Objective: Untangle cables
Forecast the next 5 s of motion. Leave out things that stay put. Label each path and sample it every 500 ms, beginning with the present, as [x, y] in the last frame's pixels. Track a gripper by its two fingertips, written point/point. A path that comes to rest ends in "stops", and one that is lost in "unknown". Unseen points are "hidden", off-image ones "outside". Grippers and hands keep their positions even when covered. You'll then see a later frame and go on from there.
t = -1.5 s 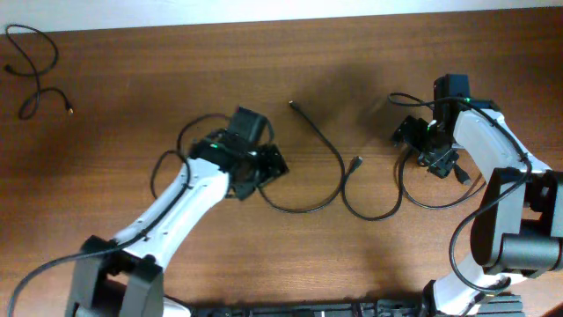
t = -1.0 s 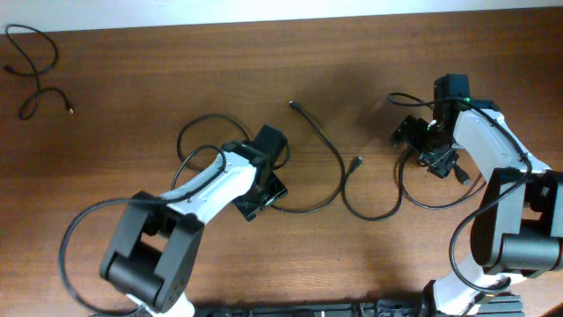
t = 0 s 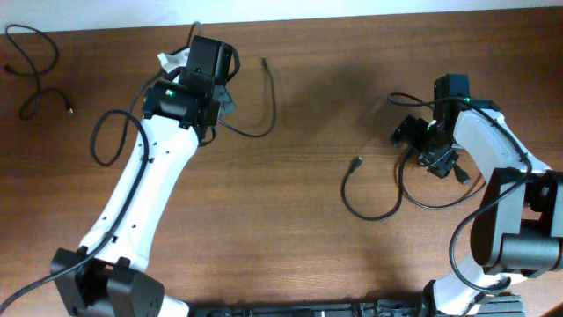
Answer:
shorter black cable: [225, 93] [188, 77] [151, 61] [126, 60] [146, 75] [155, 81] [153, 88] stops
robot's left gripper: [202, 104]/[202, 104] [172, 79]/[172, 79] [111, 52]/[111, 52] [77, 37]/[77, 37] [105, 67]/[105, 67] [107, 70]/[107, 70] [96, 95]/[110, 100] [60, 89]/[107, 88] [172, 88]/[202, 91] [231, 111]/[272, 113] [279, 112]/[320, 123]
robot's right gripper: [395, 144]/[426, 168] [395, 144]/[426, 168] [395, 144]/[426, 168] [395, 144]/[426, 168] [395, 144]/[426, 168] [394, 144]/[426, 168] [394, 144]/[426, 168] [394, 144]/[426, 168] [394, 144]/[426, 168] [389, 145]/[421, 168] [439, 131]/[468, 161]

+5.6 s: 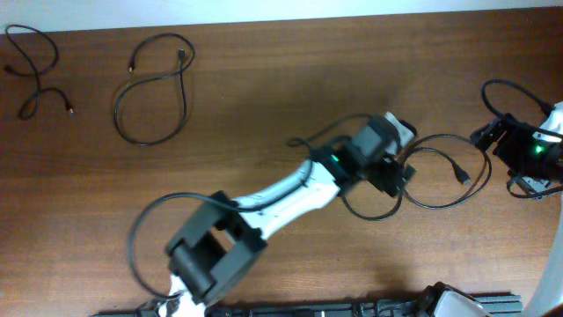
longer black cable: [417, 178] [417, 178] [408, 186] [348, 158] [323, 150] [314, 152] [316, 161] [317, 163] [306, 164] [254, 164] [203, 164]
robot's left gripper: [381, 148]/[413, 173] [398, 170]/[417, 193] [406, 180]/[408, 182] [343, 139]/[343, 139] [296, 110]/[296, 110] [302, 125]/[302, 125] [304, 154]/[304, 154] [294, 156]/[310, 165] [302, 163]/[304, 164] [278, 141]/[278, 141] [207, 101]/[207, 101]
robot's right gripper: [473, 137]/[508, 169] [471, 147]/[507, 180] [470, 149]/[506, 183] stops

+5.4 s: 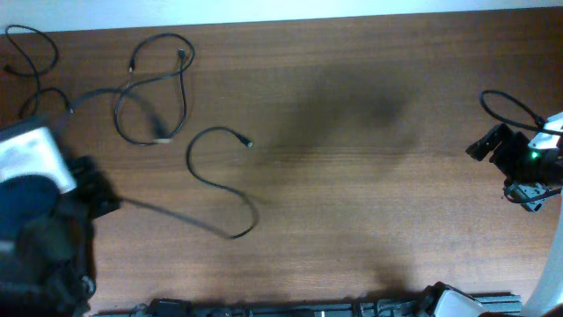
longer black cable: [162, 165] [125, 184] [114, 191] [119, 196] [127, 196] stops
robot's left gripper: [68, 156]/[68, 156] outside outside outside outside/[12, 159] [123, 134]/[147, 114] [234, 126]/[252, 118] [231, 122]/[252, 115] [220, 119]/[240, 112] [222, 143]/[238, 137] [233, 146]/[238, 143]

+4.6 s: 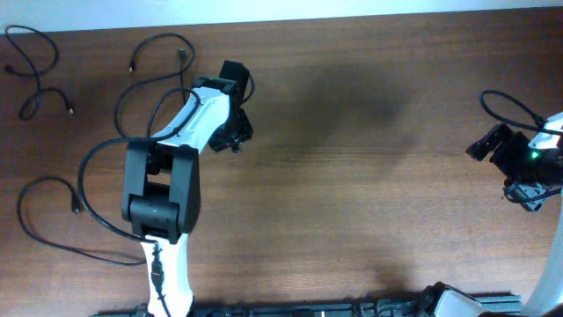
longer black cable: [128, 195] [128, 195] [128, 195] [128, 195] [126, 195] [112, 193] [84, 192] [77, 226] [77, 235] [79, 236] [84, 234]
robot's left gripper: [224, 146]/[239, 140] [230, 141]/[235, 138] [172, 98]/[194, 87] [203, 119]/[221, 109] [210, 124]/[220, 116] [206, 117]/[206, 117] [71, 108]/[71, 108] [25, 198]/[25, 198] [35, 198]/[31, 188] [53, 261]/[50, 220] [43, 311]/[40, 284]

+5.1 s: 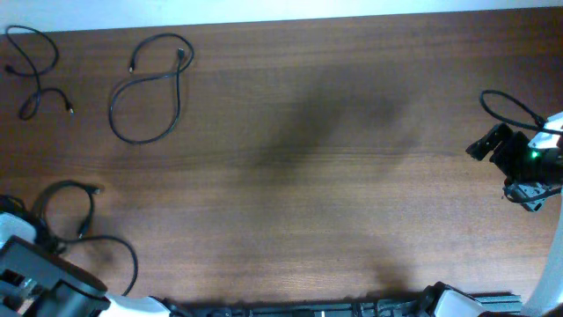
longer black cable: [84, 233] [84, 233] [84, 233] [84, 227] [83, 225] [81, 225] [72, 216] [62, 184] stops
robot's left gripper: [43, 303]/[44, 270] [55, 288]/[63, 270] [60, 255]/[61, 247] [60, 222]/[59, 211] [16, 274]/[19, 243] [45, 294]/[55, 273] [45, 278]/[45, 278] [62, 232]/[56, 212] [60, 201]/[62, 161] [149, 129]/[192, 123] [125, 136]/[179, 124]

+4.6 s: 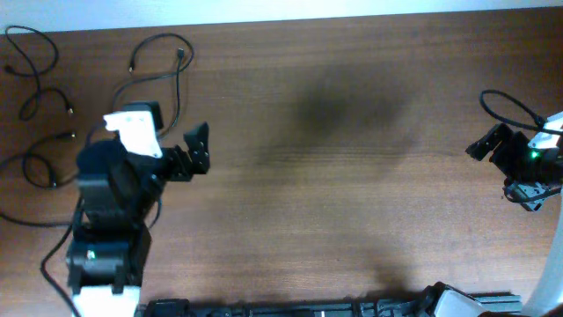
robot's left gripper: [153, 128]/[200, 126] [125, 136]/[178, 123] [107, 157]/[163, 144] [112, 205]/[167, 193] [121, 242]/[175, 231] [102, 265]/[156, 248] [95, 279]/[149, 261] [95, 279]/[149, 261] [87, 272]/[142, 253] [111, 204]/[160, 190] [145, 186]/[193, 183]

